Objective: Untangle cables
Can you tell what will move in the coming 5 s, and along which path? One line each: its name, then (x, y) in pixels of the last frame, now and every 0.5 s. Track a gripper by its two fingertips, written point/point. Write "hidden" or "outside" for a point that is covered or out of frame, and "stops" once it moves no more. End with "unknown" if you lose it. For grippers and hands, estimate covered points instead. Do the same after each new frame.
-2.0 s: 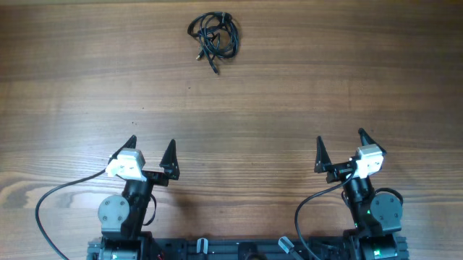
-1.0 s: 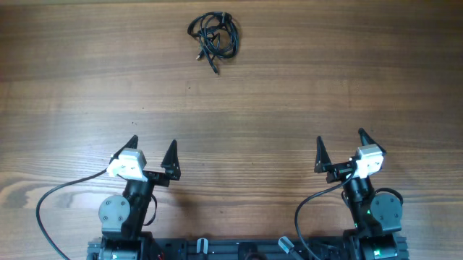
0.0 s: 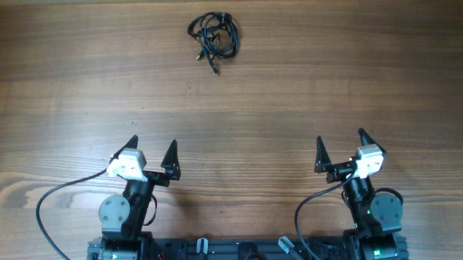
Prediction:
robot's left gripper: (137, 136)/(174, 141) (137, 136)/(174, 141) (137, 136)/(174, 141) (137, 136)/(174, 141) (137, 136)/(174, 141) (137, 136)/(174, 141) (137, 136)/(174, 141) (130, 136)/(169, 144) (138, 54)/(179, 48) (202, 29)/(204, 29) (217, 46)/(230, 47)

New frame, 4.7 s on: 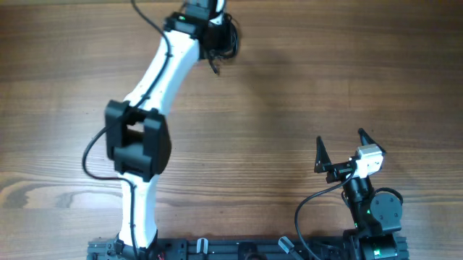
black cable bundle: (216, 38) (215, 44) (208, 73) (192, 128) (192, 128) (192, 133) (193, 110) (211, 109) (231, 121) (236, 121) (234, 124)
robot's left gripper: (218, 36)/(231, 36) (222, 48)/(222, 48) (206, 65)/(206, 65) (215, 95)/(223, 95) (186, 102)/(205, 100) (165, 125)/(177, 120) (178, 90)/(179, 90) (197, 96)/(197, 96) (226, 112)/(226, 112) (219, 103)/(219, 103) (220, 109)/(220, 109)
robot's right gripper: (320, 138)/(359, 130) (320, 138)/(359, 130) (320, 138)/(359, 130) (320, 138)/(359, 130) (320, 138)/(359, 130) (320, 138)/(359, 130) (320, 138)/(359, 130) (320, 138)/(359, 130) (320, 138)/(359, 130) (317, 139)/(355, 130) (315, 127)/(354, 115)

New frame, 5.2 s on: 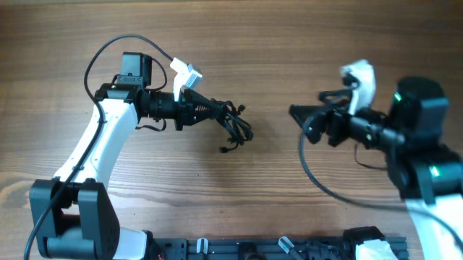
black cable bundle: (234, 124) (232, 125) (231, 126) (229, 126) (228, 115) (228, 121) (220, 130) (214, 131) (211, 131) (212, 131) (215, 132)
robot's left gripper: (220, 109)/(220, 110) (220, 110)/(220, 110) (220, 108)/(220, 109) (219, 102)/(219, 102) (204, 96)/(208, 96) (216, 98)/(220, 103) (220, 98)/(226, 105) (165, 99)/(181, 92) (169, 105)/(182, 97) (172, 105)/(186, 97) (193, 101)/(203, 102)
robot's right gripper: (290, 108)/(315, 95) (231, 115)/(242, 108) (229, 111)/(234, 107) (234, 107)/(234, 107) (237, 103)/(238, 103) (232, 107)/(233, 107) (229, 114)/(229, 114) (206, 122)/(209, 120) (194, 117)/(201, 113) (204, 119)/(204, 119) (213, 117)/(213, 117)

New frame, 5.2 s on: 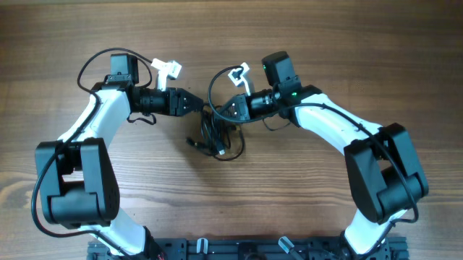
black cable bundle: (216, 133) (218, 129) (216, 127) (209, 121) (210, 120) (216, 122) (220, 122) (225, 120) (227, 120) (222, 119) (217, 117)
robot's left gripper: (195, 101)/(203, 103) (204, 104)/(210, 108) (215, 105)/(215, 105) (180, 103)/(181, 103) (198, 101)/(198, 101) (206, 102)/(206, 102) (208, 102)/(208, 102) (218, 96)/(218, 96) (222, 95)/(222, 95) (212, 97)/(212, 97) (207, 100)/(207, 100)
robot's right gripper: (215, 116)/(216, 116) (216, 111)/(216, 111) (215, 113)/(215, 113) (217, 112)/(217, 112) (210, 104)/(226, 98) (205, 111)/(218, 106) (214, 103)/(214, 103) (226, 95)/(226, 95) (217, 87)/(217, 87) (247, 101)/(248, 101) (242, 115)/(262, 113)

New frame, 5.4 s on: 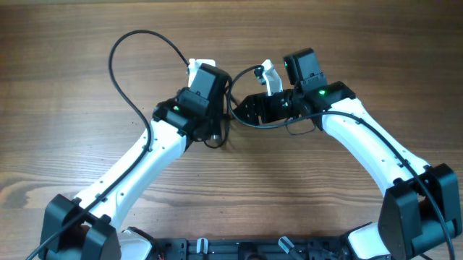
black cable bundle: (213, 116) (209, 119) (217, 116) (228, 113) (232, 108) (215, 112) (226, 113) (241, 116) (247, 117) (247, 119) (247, 122)
robot's left gripper: (205, 96)/(205, 96) (195, 98)/(196, 98) (197, 100)/(197, 100) (199, 97)/(200, 97) (193, 104)/(205, 102) (185, 106)/(198, 103) (176, 106)/(192, 102) (177, 106)/(192, 102) (214, 116)/(225, 113) (222, 118)/(224, 118) (222, 118)/(224, 118)
robot's right gripper: (233, 115)/(250, 111) (199, 122)/(220, 114) (224, 115)/(226, 114) (248, 111)/(251, 110) (244, 109)/(246, 109) (223, 111)/(224, 111) (234, 123)/(245, 124) (251, 116)/(280, 119) (269, 112)/(300, 117) (232, 80)/(251, 80) (224, 94)/(240, 96)

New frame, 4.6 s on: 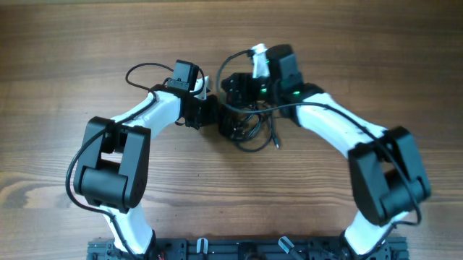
black cable bundle: (247, 120) (247, 123) (251, 122) (260, 114) (270, 107) (272, 108) (264, 122) (260, 125) (259, 123) (262, 123) (265, 123)
robot's left gripper: (222, 118)/(224, 118) (222, 118)/(224, 118) (221, 118)/(233, 115) (217, 117)/(225, 116) (193, 108)/(210, 105) (173, 107)/(189, 100) (192, 105)/(210, 103) (199, 106)/(218, 104) (199, 106)/(218, 104) (195, 106)/(223, 104) (195, 106)/(223, 104)
robot's right gripper: (222, 84)/(241, 83) (229, 96)/(238, 98) (238, 81)/(238, 81) (261, 77)/(261, 77) (300, 79)/(300, 79) (284, 85)/(284, 84) (278, 73)/(278, 73) (295, 81)/(295, 81) (285, 90)/(297, 93) (288, 111)/(315, 119) (271, 135)/(297, 139)

